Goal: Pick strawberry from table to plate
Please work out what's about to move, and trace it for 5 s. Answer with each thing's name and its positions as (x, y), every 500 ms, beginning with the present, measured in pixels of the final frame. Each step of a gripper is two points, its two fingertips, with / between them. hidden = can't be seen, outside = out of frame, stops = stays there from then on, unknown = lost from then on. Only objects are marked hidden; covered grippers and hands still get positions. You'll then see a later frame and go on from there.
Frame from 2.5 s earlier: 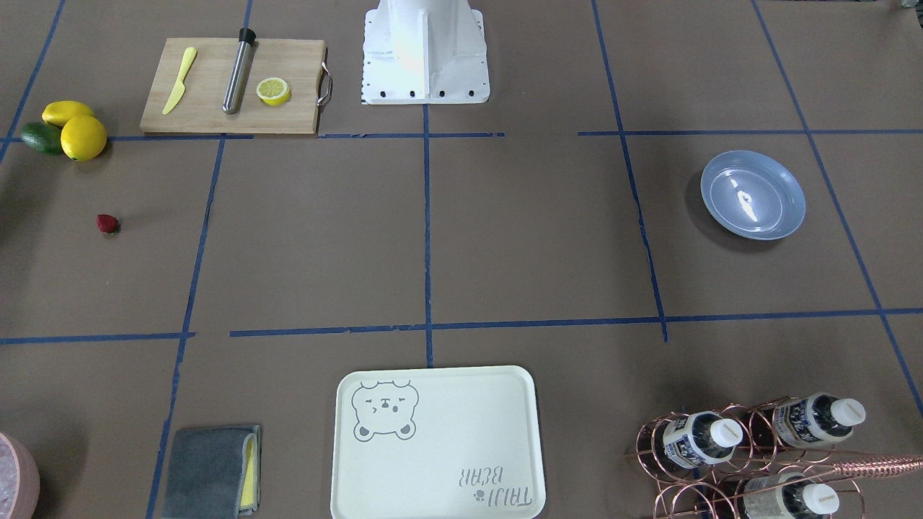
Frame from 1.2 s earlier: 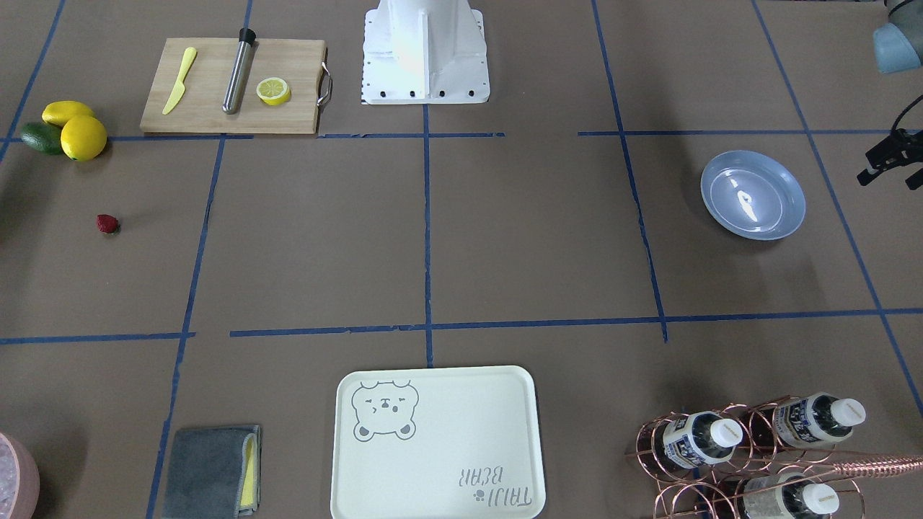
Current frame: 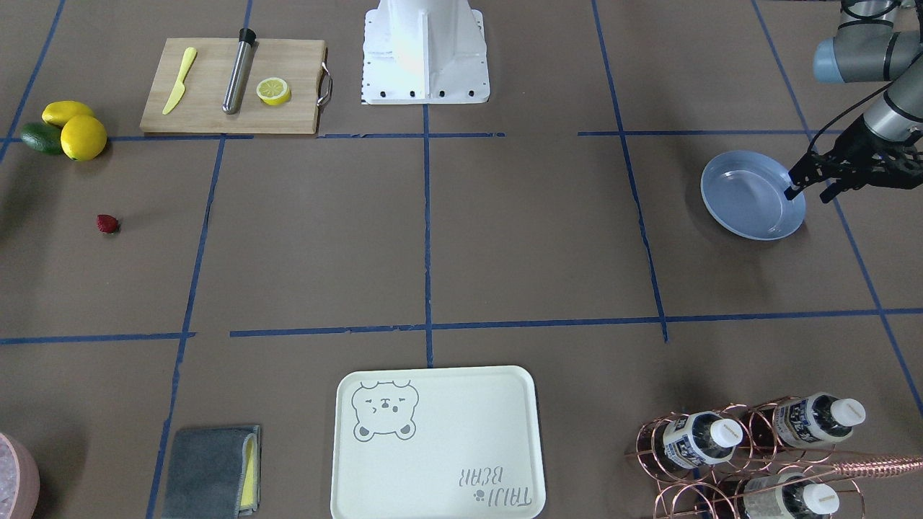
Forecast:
blue plate: (753, 195) (753, 195) (752, 195) (748, 196) (734, 195) (666, 199) (564, 206) (463, 214) (430, 216) stops
robot's left gripper: (823, 199)/(787, 196) (809, 201)/(790, 199) (808, 200)/(789, 198) (795, 199)/(793, 199) (785, 187)/(783, 187) (738, 225)/(736, 225) (554, 217)/(552, 218) (483, 202)/(481, 202) (491, 196)/(467, 199) (547, 202)/(502, 206) (592, 220)/(542, 223)
robot's right gripper: outside outside outside outside outside outside outside outside outside (67, 234)/(10, 236) (108, 220)/(56, 221)

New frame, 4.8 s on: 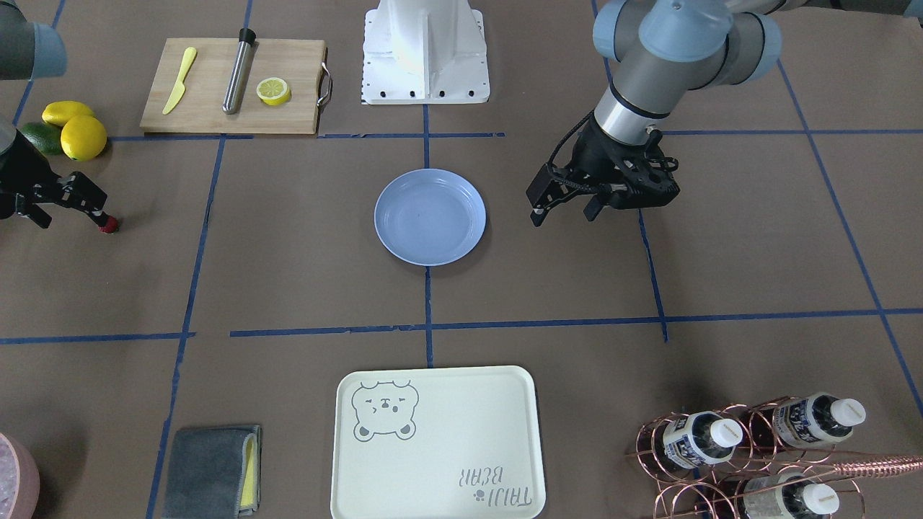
red strawberry: (107, 223) (107, 223) (107, 223) (107, 223) (114, 220) (123, 216) (175, 215) (282, 219) (369, 225) (420, 227) (431, 227)
robot's left gripper: (585, 217)/(536, 221) (596, 223)/(546, 226) (599, 226)/(549, 229) (600, 226)/(550, 229) (600, 226)/(550, 229) (607, 229)/(557, 233) (680, 249)/(623, 250) (817, 259)/(753, 256) outside/(873, 235) outside outside
robot's right gripper: (99, 224)/(46, 225) (119, 218)/(69, 219) (124, 227)/(89, 228) (120, 230)/(93, 230) (118, 229)/(92, 229) (122, 226)/(105, 226) (165, 221)/(148, 224) (292, 226)/(273, 229) (392, 231)/(374, 233) (434, 232)/(417, 234) (441, 231)/(424, 233)

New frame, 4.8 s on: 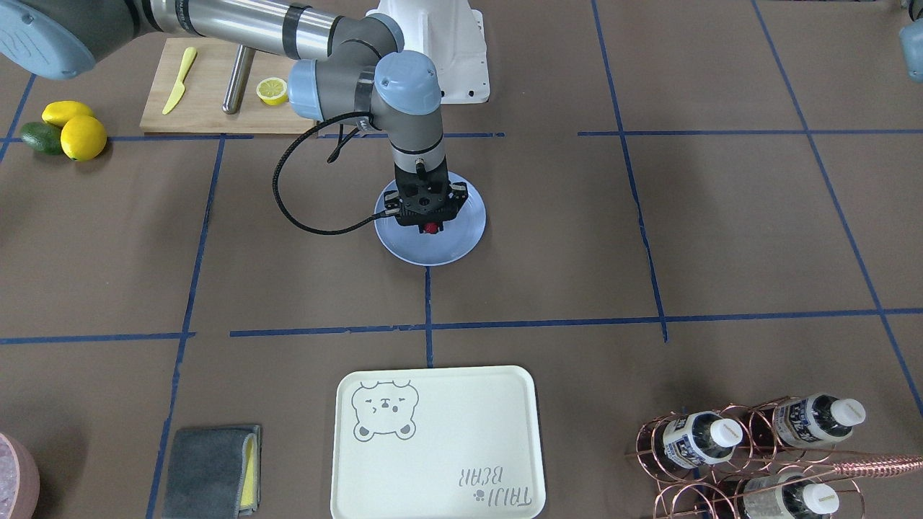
robot's right gripper: (439, 231)/(422, 233) (451, 228)/(423, 230) (440, 229)/(387, 232) (268, 253)/(204, 262) (48, 252)/outside outside outside stops

